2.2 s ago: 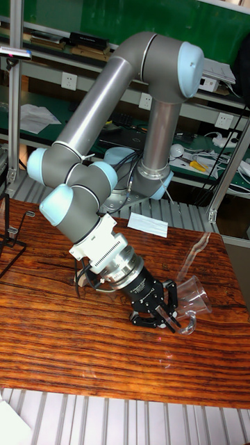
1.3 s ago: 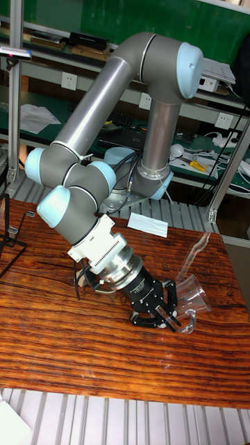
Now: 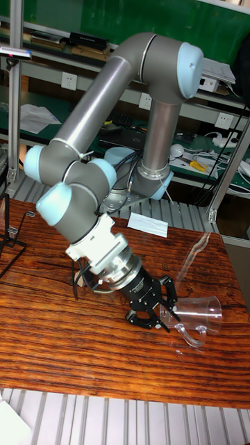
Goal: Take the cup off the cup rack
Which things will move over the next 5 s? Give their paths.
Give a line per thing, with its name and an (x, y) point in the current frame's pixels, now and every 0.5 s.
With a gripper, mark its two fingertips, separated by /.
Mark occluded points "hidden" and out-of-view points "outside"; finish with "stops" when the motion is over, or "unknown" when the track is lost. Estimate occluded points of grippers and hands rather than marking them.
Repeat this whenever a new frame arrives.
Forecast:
clear plastic cup with handle: (192, 318) (193, 323) (193, 325) stops
black two-finger gripper: (169, 332)/(179, 321) (157, 331)/(168, 321) (135, 325)/(145, 318) (107, 317)/(114, 313) (79, 309)/(83, 308) (64, 305)/(66, 305) (57, 303)/(59, 303) (65, 304)/(67, 304) (73, 305)/(75, 304) (71, 304)/(73, 303) (62, 301)/(64, 301)

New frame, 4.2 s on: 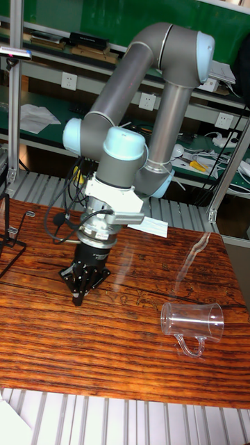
black two-finger gripper: (76, 305)/(79, 304) (67, 303)/(70, 302) (58, 301)/(61, 300) (52, 299)/(54, 298) (56, 299)/(58, 298) (59, 299)/(62, 298) (70, 294)/(72, 293) (80, 289)/(82, 288) (85, 287)/(88, 286) (98, 283)/(101, 282) (119, 276)/(121, 275)

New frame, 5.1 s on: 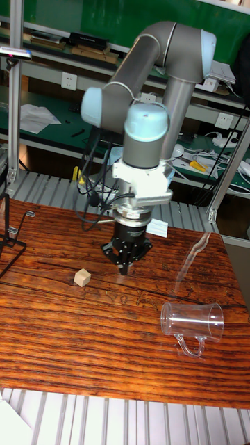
black two-finger gripper: (123, 275)/(125, 274) (118, 280)/(120, 279) (113, 286)/(115, 285) (108, 288)/(110, 287) (103, 289)/(105, 288) (98, 290)/(100, 289) (96, 292)/(99, 291) (96, 294)/(99, 293) (104, 292)/(106, 291) (117, 287)/(119, 286) (129, 282)/(132, 281)

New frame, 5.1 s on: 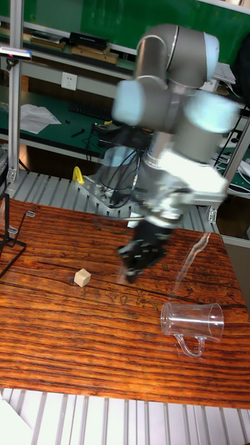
black two-finger gripper: (129, 282)/(132, 281) (146, 279)/(148, 278) (163, 277)/(165, 276) (171, 280)/(174, 279) (178, 284)/(180, 283) (193, 284)/(196, 283) (213, 284)/(215, 282) (225, 295)/(228, 294) (237, 307)/(240, 306) (236, 313)/(238, 312) (230, 319)/(232, 318)

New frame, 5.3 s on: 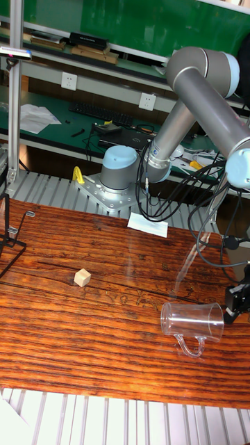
clear plastic cup with handle: (193, 325) (192, 323) (190, 322) (187, 323) (184, 324) (181, 325) (180, 329) (181, 329) (183, 329) (179, 324) (180, 318)
black two-finger gripper: (226, 322)/(229, 321) (224, 321)/(226, 320) (221, 319)/(223, 318) (215, 316)/(216, 315) (208, 313)/(210, 312) (202, 311)/(204, 310) (199, 314)/(200, 313) (202, 314)/(203, 312) (205, 313)/(206, 312) (196, 303)/(197, 301) (185, 294)/(187, 292)

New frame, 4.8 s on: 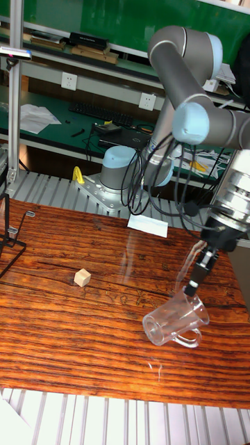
clear plastic cup with handle: (176, 319) (185, 316) (191, 314) (192, 316) stops
black two-finger gripper: (189, 295)/(190, 294) (180, 291)/(182, 290) (186, 290)/(187, 288) (212, 293)/(213, 292) (238, 297)/(239, 295) (222, 297)/(223, 295) (208, 296)/(209, 295) (203, 294)/(204, 292) (200, 292)/(201, 290) (206, 289)/(207, 288) (212, 287)/(213, 286)

